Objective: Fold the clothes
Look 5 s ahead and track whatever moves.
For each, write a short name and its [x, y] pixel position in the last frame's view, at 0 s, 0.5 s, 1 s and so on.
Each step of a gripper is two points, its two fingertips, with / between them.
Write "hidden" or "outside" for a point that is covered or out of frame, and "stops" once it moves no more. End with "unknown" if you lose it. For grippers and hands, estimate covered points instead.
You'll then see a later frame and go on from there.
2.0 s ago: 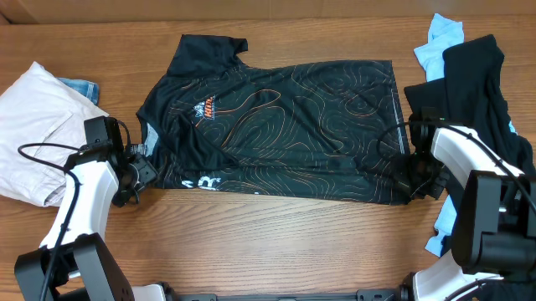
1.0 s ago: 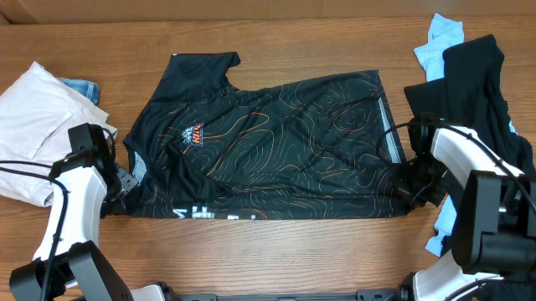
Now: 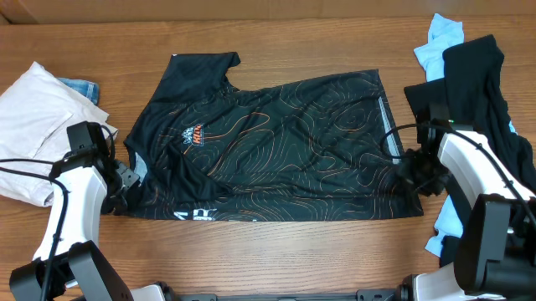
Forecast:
black patterned cycling jersey: [265, 149] [265, 149] [265, 149] [265, 149] [265, 149] [265, 149] [265, 149] [266, 150] [268, 151] [270, 161] [272, 176]
robot's left gripper: [114, 199]/[127, 185] [136, 161]/[161, 144] [138, 74]/[174, 63] [152, 70]/[182, 61] [155, 74]/[180, 67] [174, 80]/[174, 80] [171, 83]/[172, 83] [174, 85]/[175, 85] [175, 92]/[175, 92] [156, 97]/[156, 97] [146, 140]/[146, 140]
robot's right gripper: [405, 183]/[417, 189] [386, 144]/[403, 152] [390, 97]/[415, 105] [389, 101]/[414, 109] [389, 102]/[414, 110] [390, 84]/[414, 91] [378, 70]/[400, 75] [355, 77]/[375, 79] [372, 85]/[372, 85] [401, 102]/[402, 102] [404, 153]/[405, 153]

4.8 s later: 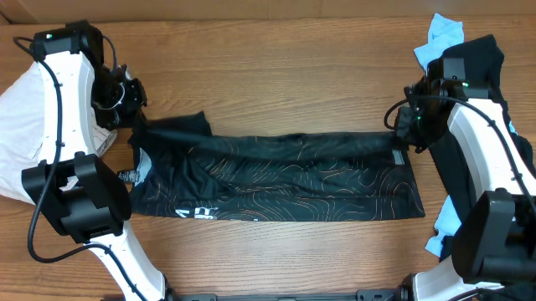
black patterned cycling jersey: [271, 174] [273, 179] [273, 180] stops
robot's left gripper: [147, 126]/[147, 126] [151, 169]/[151, 169] [161, 193]/[161, 193] [161, 194]/[161, 194] [149, 189]/[149, 189] [138, 189]/[148, 185] [135, 172]/[152, 164] [142, 154]/[161, 146] [157, 156]/[173, 150] [164, 155]/[177, 152] [152, 154]/[167, 151]
robot's right gripper: [402, 141]/[402, 141] [409, 165]/[410, 165] [411, 179]/[411, 180] [412, 191]/[413, 191] [412, 194]/[414, 194] [411, 193]/[414, 194] [408, 192]/[417, 194] [404, 182]/[418, 186] stops

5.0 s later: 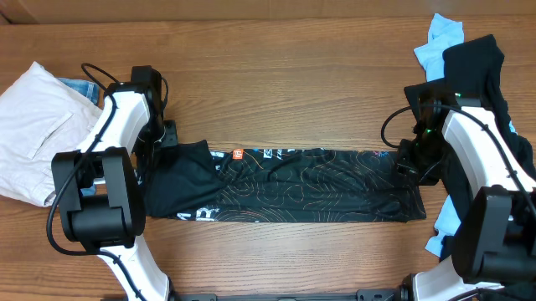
black patterned cycling jersey: [271, 184] [271, 184] [271, 184] [271, 185] [271, 185] [271, 185] [271, 186] [271, 186] [276, 185] [298, 181] [286, 182]
robot's left gripper: [152, 154]/[167, 151] [164, 159]/[168, 158] [180, 145]/[180, 145] [205, 156]/[205, 156] [218, 168]/[219, 168] [229, 173]/[242, 176] [207, 164]/[220, 164] [205, 163]/[218, 162] [207, 163]/[216, 162] [190, 145]/[198, 144] [189, 145]/[198, 142]
robot's right gripper: [402, 180]/[416, 184] [402, 181]/[416, 185] [402, 181]/[416, 185] [402, 180]/[416, 184] [401, 179]/[416, 183] [399, 179]/[417, 184] [391, 181]/[423, 191] [383, 192]/[411, 201] [394, 194]/[395, 194] [443, 171]/[443, 172] [364, 152]/[364, 152]

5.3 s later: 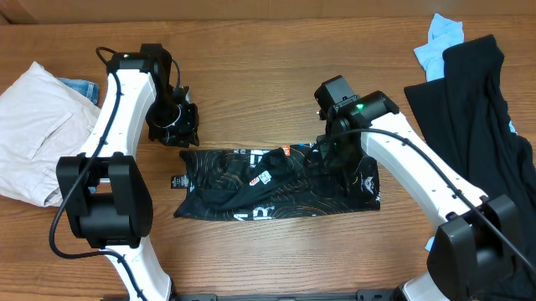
robot's left gripper: [189, 145]/[198, 143] [188, 145]/[198, 142] [188, 144]/[199, 142] [187, 145]/[200, 142] [187, 146]/[200, 142] [187, 146]/[200, 142] [187, 146]/[200, 142] [181, 150]/[202, 145] [170, 173]/[194, 169] [175, 189]/[201, 184] [187, 186]/[209, 181]
robot's right gripper: [337, 160]/[339, 159] [323, 167]/[324, 167] [308, 175]/[326, 170] [323, 177]/[344, 172] [323, 187]/[332, 186] [303, 207]/[312, 202] [287, 206]/[297, 199] [303, 186]/[317, 178] [329, 172]/[348, 167] stops

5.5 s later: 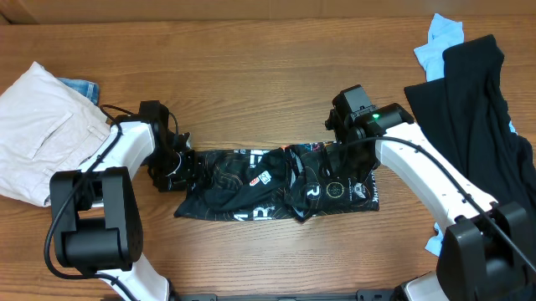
black patterned cycling jersey: [278, 183] [278, 183] [252, 179] [227, 175] [201, 171] stops
robot's left gripper: [185, 188]/[208, 181] [194, 183]/[212, 179] [201, 192]/[201, 192] [116, 127]/[116, 127] [194, 137]/[194, 137] [218, 175]/[220, 175] [211, 167]/[228, 168] [161, 139]/[182, 134] [151, 167]/[172, 159] [156, 174]/[177, 166] [157, 174]/[178, 166]
robot's right gripper: [328, 172]/[349, 167] [328, 172]/[349, 166] [328, 171]/[349, 166] [338, 163]/[360, 161] [340, 163]/[362, 160] [340, 164]/[362, 161] [339, 164]/[363, 161] [279, 155]/[300, 144] [234, 173]/[252, 156] [221, 176]/[236, 160] [239, 166]/[242, 164]

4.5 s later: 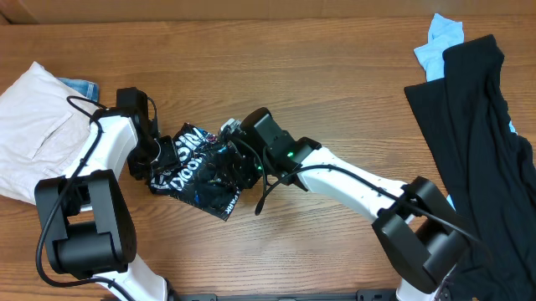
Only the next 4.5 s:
robot's right gripper: [221, 176]/[236, 160] [239, 166]/[242, 164] [257, 172]/[268, 169] [239, 147]/[259, 139] [251, 157]/[252, 157] [269, 160]/[287, 155] [240, 159]/[255, 150] [227, 176]/[239, 165] [241, 203]/[242, 202] [244, 217]/[256, 208]

